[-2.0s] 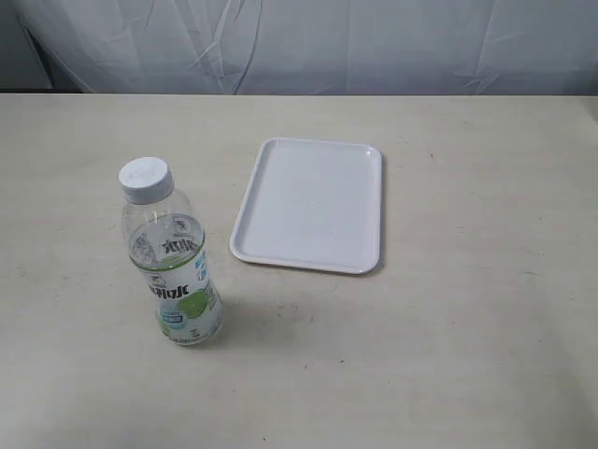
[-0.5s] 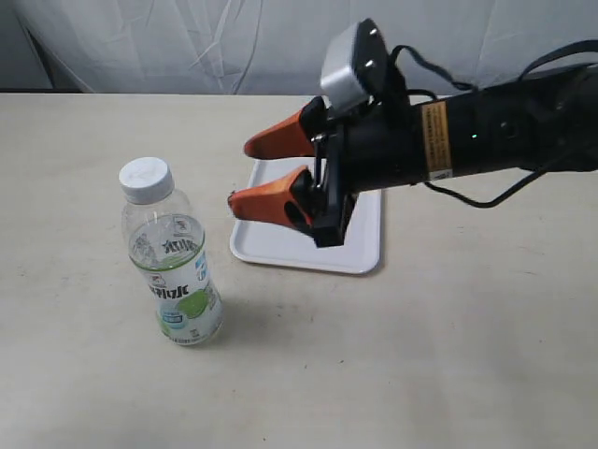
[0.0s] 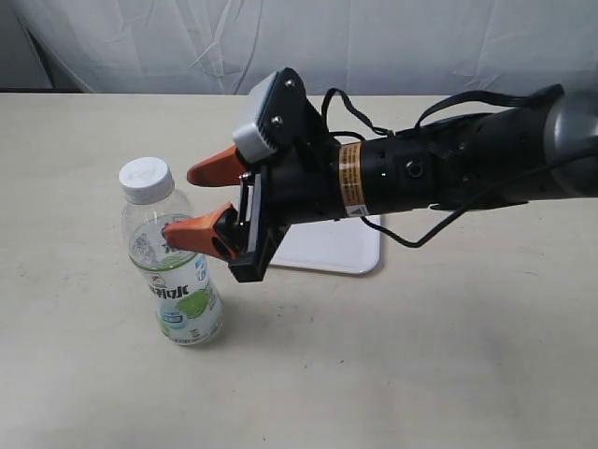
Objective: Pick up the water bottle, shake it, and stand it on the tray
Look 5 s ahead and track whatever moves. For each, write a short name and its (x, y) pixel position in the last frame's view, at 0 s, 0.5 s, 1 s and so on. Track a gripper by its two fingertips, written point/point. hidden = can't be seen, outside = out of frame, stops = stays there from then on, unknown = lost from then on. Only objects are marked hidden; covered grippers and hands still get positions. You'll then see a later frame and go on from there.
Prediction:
clear water bottle with white cap: (171, 254) (171, 254) (168, 255) (168, 254) (171, 246) (236, 189) (301, 133) (276, 107) (250, 54) (245, 21) (323, 70)
robot's right gripper: (166, 236)/(193, 177) (143, 236)/(188, 161) (114, 286)/(159, 198) (111, 276)/(161, 195) (135, 255)/(173, 202) (150, 50)/(213, 6) (254, 109)/(316, 74) (247, 62)/(314, 27) (264, 156)/(320, 121) outside (156, 101)/(224, 72)

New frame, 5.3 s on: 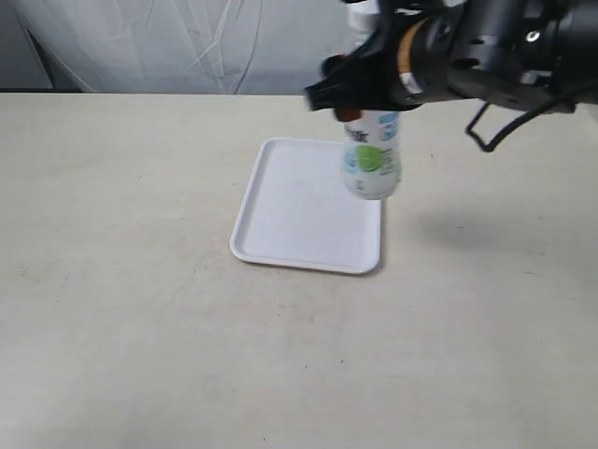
clear water bottle with white cap: (370, 100) (287, 99) (205, 97) (303, 101) (309, 142) (304, 152) (290, 151) (278, 151) stops
robot's right gripper: (326, 91)/(389, 68) (167, 75)/(236, 58) (197, 40)/(263, 31) (304, 99)/(364, 79) (267, 111)/(323, 89) (270, 138)/(319, 122) (261, 136)/(311, 114) (247, 80)/(322, 50) (425, 6)/(429, 6) (417, 17)/(421, 17) outside

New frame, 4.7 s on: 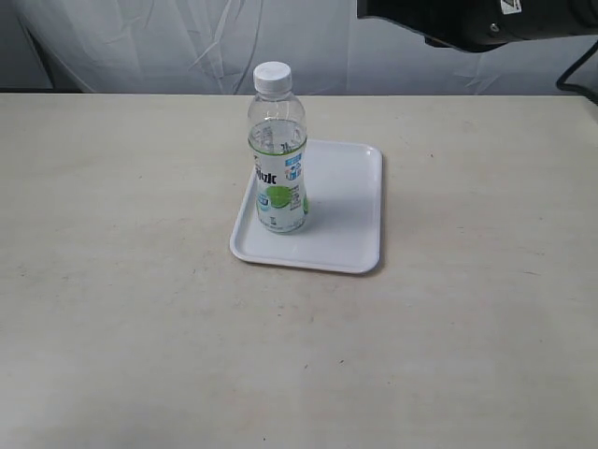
robot's right gripper: (417, 17)/(420, 17) outside outside outside outside outside outside stops

